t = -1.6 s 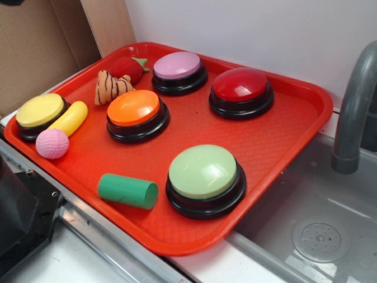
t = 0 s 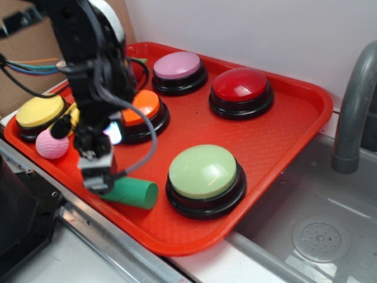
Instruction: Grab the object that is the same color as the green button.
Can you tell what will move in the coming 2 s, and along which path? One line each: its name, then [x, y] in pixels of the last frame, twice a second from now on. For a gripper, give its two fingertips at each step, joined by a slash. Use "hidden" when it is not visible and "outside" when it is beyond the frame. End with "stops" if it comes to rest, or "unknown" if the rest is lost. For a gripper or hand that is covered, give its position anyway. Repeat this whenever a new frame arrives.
green cylinder: [128, 191] [128, 191] [128, 180] [123, 177] [109, 156]
robot's right gripper: [121, 144]/[115, 181] [151, 173]/[142, 211] [154, 165]/[150, 201] [153, 166]/[152, 194] [136, 146]/[142, 170]

